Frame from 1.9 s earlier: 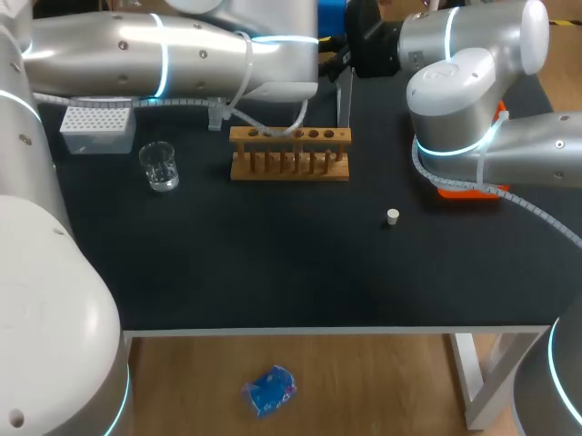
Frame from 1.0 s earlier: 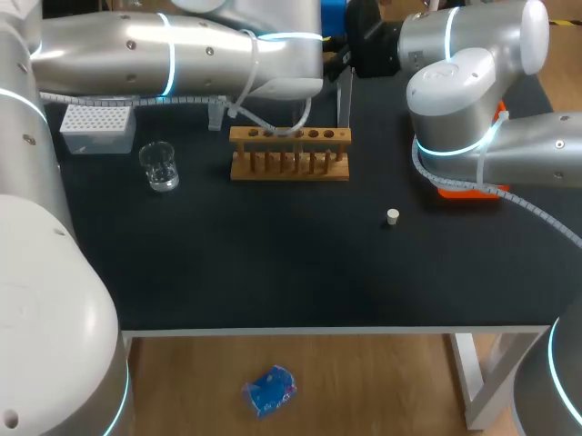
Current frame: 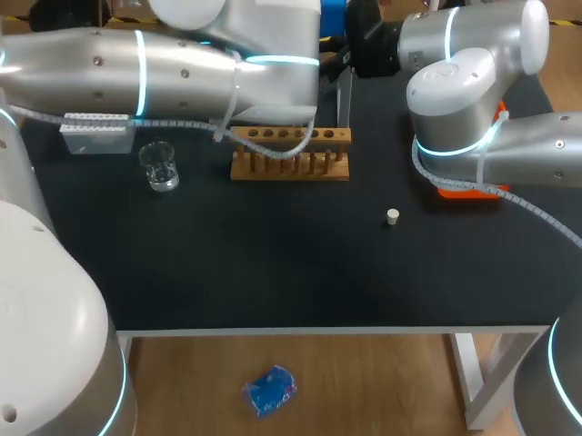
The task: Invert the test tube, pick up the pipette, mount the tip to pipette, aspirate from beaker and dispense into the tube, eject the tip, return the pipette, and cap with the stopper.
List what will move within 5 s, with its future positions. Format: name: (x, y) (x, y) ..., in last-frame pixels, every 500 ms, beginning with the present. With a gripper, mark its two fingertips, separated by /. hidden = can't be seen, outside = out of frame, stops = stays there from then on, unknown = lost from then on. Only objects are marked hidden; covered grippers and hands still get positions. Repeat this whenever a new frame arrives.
robot's left gripper: (216, 34)/(258, 39) (219, 47)/(260, 62) (238, 62)/(270, 91) (246, 76)/(267, 111) (260, 71)/(275, 104) (263, 71)/(271, 100) (273, 67)/(278, 94) stops
robot's right gripper: (289, 68)/(311, 47) (298, 63)/(318, 39) (334, 87)/(350, 59) (365, 109)/(377, 77) (374, 123)/(386, 93) (403, 177)/(411, 140) (418, 179)/(425, 141) (421, 182)/(430, 147) (432, 215)/(441, 181) (427, 231)/(436, 197) (423, 234)/(433, 200)

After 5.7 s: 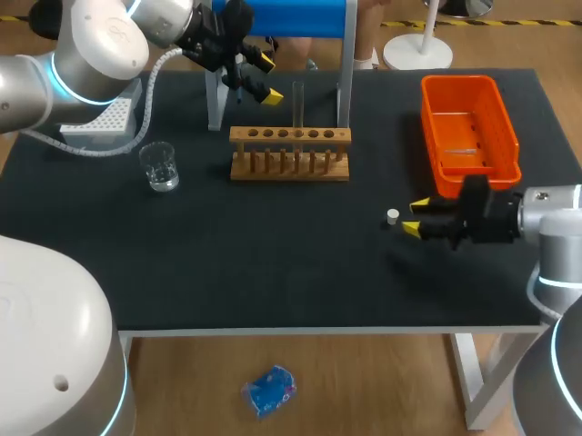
small white stopper: (393, 216) (393, 216) (393, 216) (393, 216) (393, 216) (393, 217) (394, 211) (394, 181) (392, 158) (389, 138) (367, 118)
robot's right gripper: (401, 225)/(408, 210) (394, 222)/(401, 206) (389, 219)/(396, 205) (385, 218)/(391, 204) (384, 216)/(390, 205) (387, 214)/(389, 209) (387, 212)/(390, 207) (386, 183)/(388, 177) (385, 139)/(385, 133) (384, 132)/(384, 127) (370, 104)/(369, 97)

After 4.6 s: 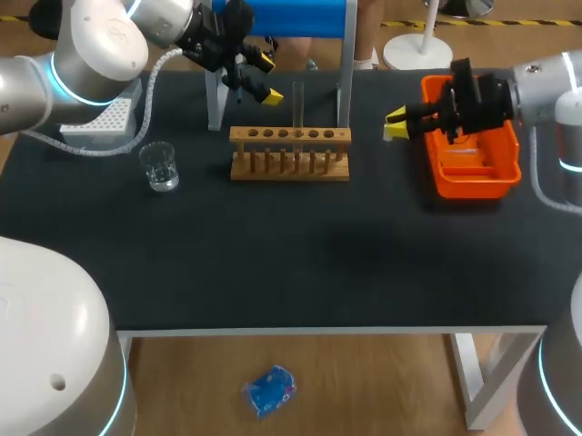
small white stopper: (388, 134) (362, 114) (336, 95) (310, 76) (302, 78) (300, 79) (300, 79) (299, 81) (299, 83) stops
robot's right gripper: (384, 130)/(384, 124) (364, 98)/(364, 91) (328, 81)/(327, 74) (304, 75)/(303, 68) (294, 75)/(293, 69) (295, 79)/(294, 73) (293, 76)/(292, 69) (293, 79)/(292, 73) (293, 82)/(292, 76) stops

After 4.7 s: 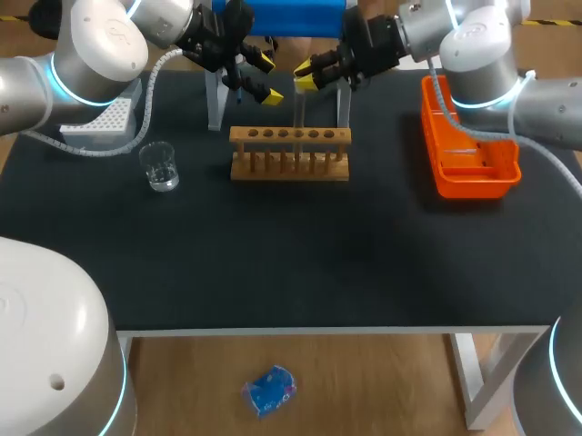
robot's right gripper: (293, 85)/(293, 79) (293, 87)/(293, 81) (294, 87)/(293, 81) (297, 99)/(293, 69) (298, 84)/(296, 59) (296, 72)/(296, 71) (291, 73)/(291, 73) (291, 76)/(291, 76) (290, 77)/(290, 77) (290, 77)/(290, 77) (290, 71)/(290, 71)

